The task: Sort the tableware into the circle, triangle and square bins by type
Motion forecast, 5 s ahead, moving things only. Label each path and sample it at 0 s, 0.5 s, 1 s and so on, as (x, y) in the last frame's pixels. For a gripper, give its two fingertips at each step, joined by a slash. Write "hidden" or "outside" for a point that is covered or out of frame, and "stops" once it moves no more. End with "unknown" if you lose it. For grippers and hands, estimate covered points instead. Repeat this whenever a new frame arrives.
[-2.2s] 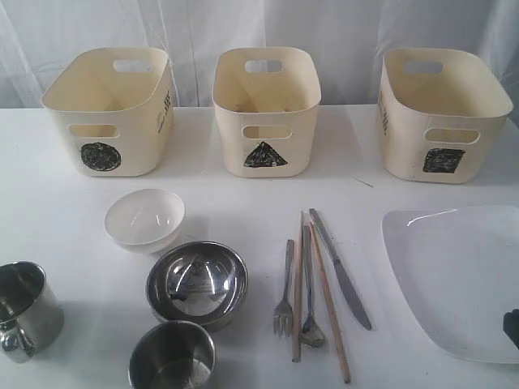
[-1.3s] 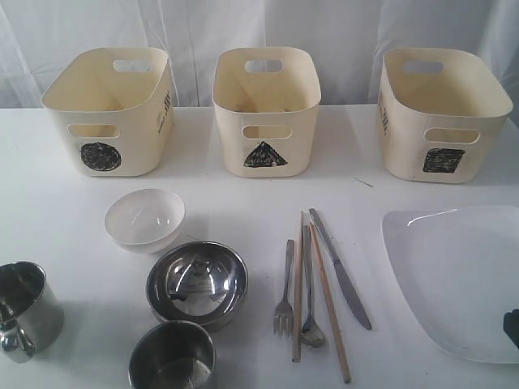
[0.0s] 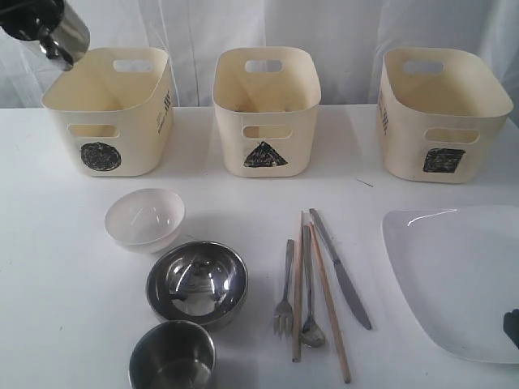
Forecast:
steel mug: (47, 31) (75, 53) (102, 75) (130, 97) (130, 97) (130, 97) (130, 97) (130, 97) (128, 97) stops
small white bowl: (144, 220) (144, 220) (144, 220) (144, 220) (147, 219) (144, 219) (102, 106) (92, 51) hidden hidden hidden
cream bin with circle mark: (110, 112) (108, 112) (105, 111) (102, 111) (102, 111) (102, 111) (102, 111) (102, 111) (100, 111) stops
robot's left gripper: (21, 18)/(28, 17) (80, 64)/(100, 61) (72, 66)/(96, 62) (63, 190)/(93, 181) (107, 211)/(142, 201) (107, 222)/(142, 213) (102, 123)/(110, 121) (64, 39)/(72, 38) (70, 53)/(94, 50) (69, 92)/(94, 87) (143, 200)/(170, 205)

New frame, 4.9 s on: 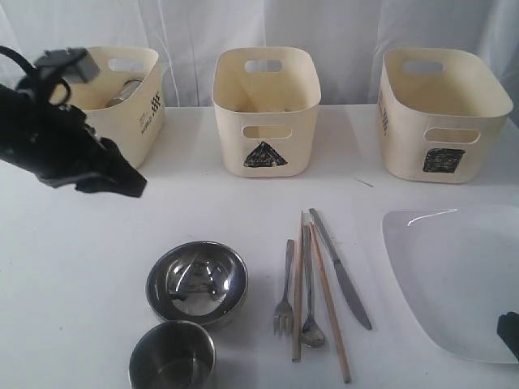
steel bowl: (197, 285) (197, 285) (197, 285) (185, 237) (142, 144) (79, 42) (83, 77) (88, 113) stops
steel mug with wire handle: (173, 361) (173, 361) (173, 361) (173, 361) (173, 361) (173, 361) (173, 361) (173, 361) (173, 361) (170, 360) (146, 293)
robot's left gripper: (127, 183)/(152, 184) (147, 231)/(185, 238) (154, 264)/(192, 267) (172, 269)/(182, 270) (61, 36)/(72, 37) (52, 39)/(62, 39) (60, 34)/(76, 33) (60, 127)/(78, 127) (123, 281)/(156, 297) (147, 324)/(178, 349) (164, 331)/(171, 336)

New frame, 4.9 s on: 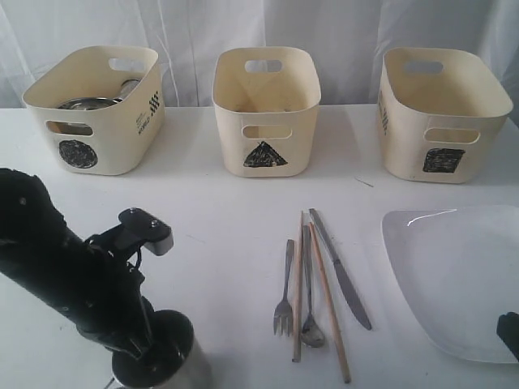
steel mug with wire handle: (161, 357) (84, 39) (78, 63) (83, 91) stops
robot's left gripper: (161, 340)/(169, 346) (60, 13)/(69, 14) (55, 39)/(72, 41) (45, 10)/(65, 11) outside/(14, 43) outside outside outside outside stops

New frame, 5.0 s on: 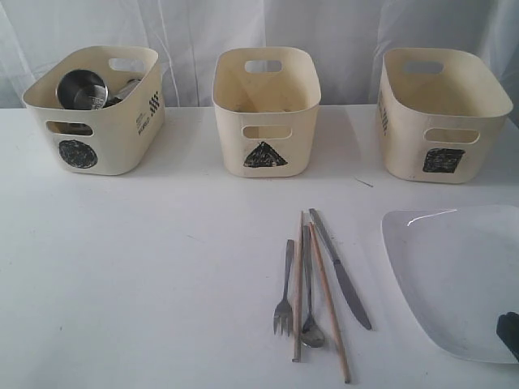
wooden chopstick: (298, 287) (298, 287) (298, 287) (298, 287) (298, 287) (298, 287) (298, 287) (298, 287) (294, 280) (310, 240) (313, 145)
wooden chopstick: (329, 302) (329, 302) (329, 302) (329, 302) (329, 302) (329, 302) (329, 302) (329, 302) (303, 303) (279, 304) (264, 309)
long steel spoon: (310, 289) (310, 289) (310, 289) (310, 289) (310, 289) (310, 289) (310, 289) (310, 289) (300, 284) (300, 278) (284, 274)
robot's right gripper: (503, 325)/(504, 325) (503, 325)/(504, 325) outside outside (364, 242)/(413, 226) (267, 244)/(310, 233) (284, 258)/(326, 248) (278, 277)/(325, 265) (284, 271)/(294, 269) (287, 229)/(292, 228) (294, 134)/(299, 134)

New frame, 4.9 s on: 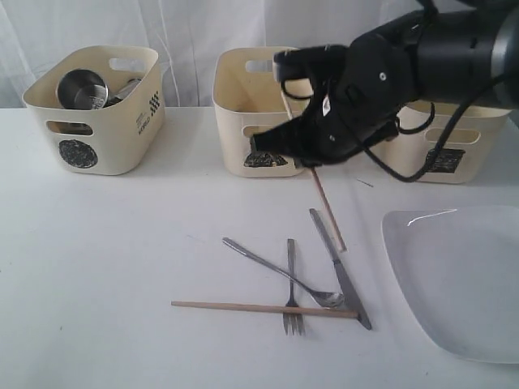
wooden chopstick: (313, 171) (311, 39) (295, 46) (273, 80) hidden hidden (264, 94) stops
wooden chopstick: (264, 309) (264, 309) (264, 309) (264, 309) (264, 309) (264, 309) (264, 309) (264, 309) (262, 317) (230, 203) (285, 73)
robot's right gripper: (299, 169)/(305, 168) (305, 18)/(310, 19) (294, 20)/(299, 22) (290, 35)/(303, 36) (275, 174)/(283, 160) (263, 283)/(263, 246) (252, 327)/(252, 291) (248, 326)/(252, 292) (241, 320)/(242, 316) (213, 193)/(217, 190) (316, 17)/(321, 18)

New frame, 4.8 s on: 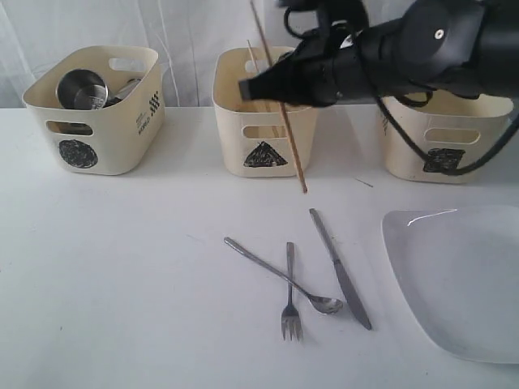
wooden chopstick: (279, 96) (293, 46) (293, 37) (275, 93) (276, 109) stops
long steel spoon: (284, 276) (284, 276) (284, 276) (284, 276) (284, 276) (284, 276) (284, 276) (283, 277) (282, 262) (292, 140) (297, 43)
robot's right gripper: (271, 82)/(276, 81) (324, 2)/(328, 3) (293, 1)/(297, 2) (273, 17)/(293, 15) (261, 179)/(273, 164) (257, 259)/(273, 235) (259, 267)/(274, 242) (255, 287)/(270, 262) (253, 276)/(256, 272) (279, 75)/(285, 75) (298, 11)/(303, 12)

